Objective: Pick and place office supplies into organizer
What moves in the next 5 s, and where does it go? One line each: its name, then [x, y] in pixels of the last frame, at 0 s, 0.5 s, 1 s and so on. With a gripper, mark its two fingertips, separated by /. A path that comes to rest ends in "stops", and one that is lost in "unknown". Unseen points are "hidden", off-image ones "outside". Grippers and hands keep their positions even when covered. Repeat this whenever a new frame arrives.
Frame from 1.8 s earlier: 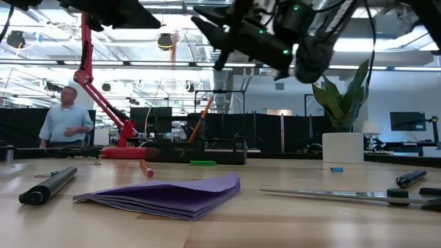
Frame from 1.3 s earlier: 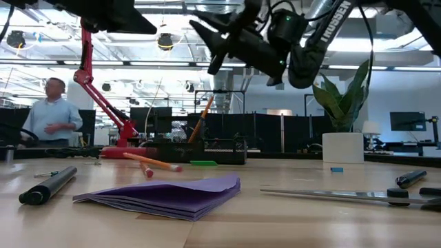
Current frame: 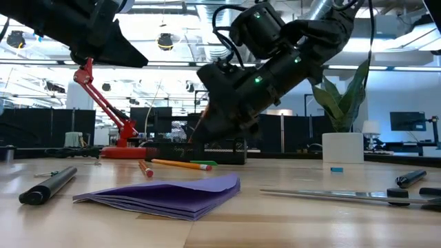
robot's right gripper: [192, 141]/[196, 144] [173, 159]/[177, 161] [156, 151]/[161, 150] [174, 160]/[179, 159] [172, 162]/[176, 162] [159, 168]/[164, 168] [149, 167]/[160, 167] [138, 144]/[153, 150] [132, 144]/[147, 149] [135, 143]/[150, 148] [116, 167]/[133, 170]

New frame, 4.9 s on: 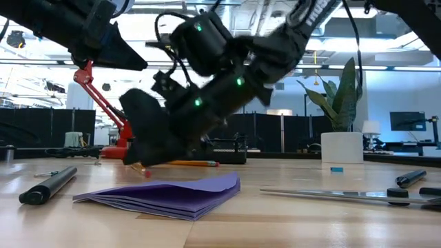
orange pencil: [141, 169] [142, 169] [147, 167] [145, 166] [178, 152] [197, 65] [190, 60] [184, 79] [180, 96] [174, 108] [169, 120]
robot's left gripper: [144, 67]/[147, 65] [143, 68]/[146, 67] [143, 68]/[146, 67] [143, 68]/[146, 67] [143, 18]/[148, 17] outside outside outside outside outside outside
robot's right gripper: [126, 163]/[142, 166] [118, 187]/[132, 185] [133, 193]/[137, 192] [129, 181]/[129, 181] [157, 153]/[157, 153] [179, 86]/[179, 86] [177, 59]/[177, 59] [182, 65]/[182, 65] [168, 78]/[168, 78] [165, 89]/[165, 89] [163, 94]/[164, 95]

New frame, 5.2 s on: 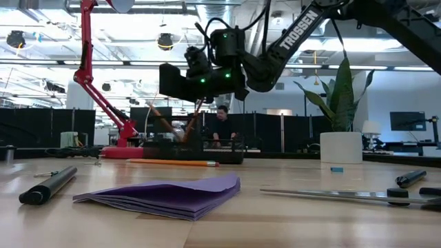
orange pencil: [174, 163] [174, 163] [174, 163] [174, 163] [174, 163] [174, 163] [174, 163] [170, 164] [164, 166] [159, 166] [155, 167]
orange pencil: [167, 125] [162, 124] [157, 124] [154, 124] stops
black mesh desk organizer: [192, 144] [188, 144] [184, 144] stops
robot's left gripper: outside outside outside [126, 24]/[127, 22] [128, 48]/[130, 46] stops
robot's right gripper: [158, 92]/[163, 94] [150, 79]/[159, 83] [142, 42]/[151, 47] [203, 27]/[207, 37] [204, 141]/[209, 137] [200, 158]/[208, 155] [201, 171]/[209, 166] [203, 181]/[210, 180] [194, 186]/[200, 186] [171, 173]/[184, 171] [143, 163]/[161, 166]

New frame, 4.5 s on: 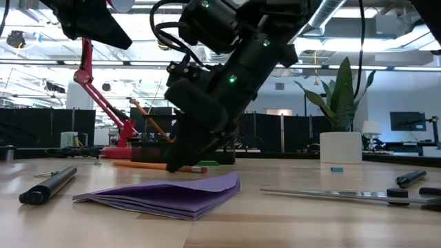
orange pencil: [159, 166] [155, 167] [128, 170] [105, 173] [102, 176] [99, 179] [98, 179] [98, 179] [98, 179] [98, 179] [95, 175]
black pen: [50, 185] [50, 185] [50, 185] [48, 186] [39, 190] [31, 194] stops
robot's left gripper: [129, 47]/[131, 44] [130, 46]/[132, 44] [130, 46]/[132, 44] [130, 39]/[132, 36] stops
robot's right gripper: [171, 173]/[184, 171] [143, 163]/[161, 166] [119, 144]/[137, 150] [82, 129]/[107, 138] [85, 163]/[112, 163] [82, 136]/[108, 139] [47, 115]/[77, 122] [70, 155]/[97, 153] [57, 192]/[88, 183] [75, 193]/[89, 189] [80, 175]/[81, 175]

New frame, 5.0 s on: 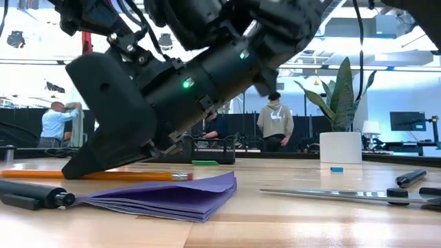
orange pencil: [95, 175] [102, 172] [103, 172] [125, 171] [156, 170] stops
robot's left gripper: [130, 38]/[133, 35] [123, 13]/[126, 11] [123, 16]/[125, 13] [121, 61]/[122, 56] [125, 96]/[125, 94] [137, 115]/[138, 116] [140, 103]/[142, 103] [144, 98]/[148, 96] stops
robot's right gripper: [80, 175]/[81, 175] [77, 144]/[77, 144] [66, 142]/[70, 144] [92, 117]/[107, 128] [170, 141]/[176, 143] [228, 150]/[231, 148] [265, 95]/[265, 93] [282, 12]/[278, 26] [251, 104]/[249, 114] [220, 156]/[221, 159] [222, 167]/[223, 166]

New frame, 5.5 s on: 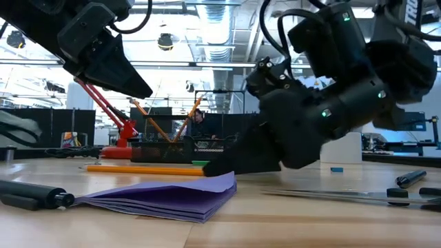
orange pencil: [156, 170] [156, 170] [147, 171] [151, 148] [163, 108] [175, 69] [181, 42] [184, 18] [179, 5] [176, 7] [168, 1]
robot's left gripper: [146, 95]/[150, 93] [146, 95]/[150, 93] [147, 93]/[151, 92] [154, 52]/[161, 47] [147, 23]/[153, 17] [140, 15]/[144, 8] [139, 14]/[149, 4] [150, 8]/outside [152, 10]/outside [154, 8]/outside outside
robot's right gripper: [209, 186]/[214, 183] [212, 202]/[215, 198] [213, 200]/[213, 200] [200, 173]/[200, 173] [190, 130]/[190, 130] [197, 81]/[197, 81] [211, 31]/[211, 31] [200, 25]/[201, 25] [193, 14]/[193, 14] [191, 16]/[191, 16] [179, 8]/[179, 8]

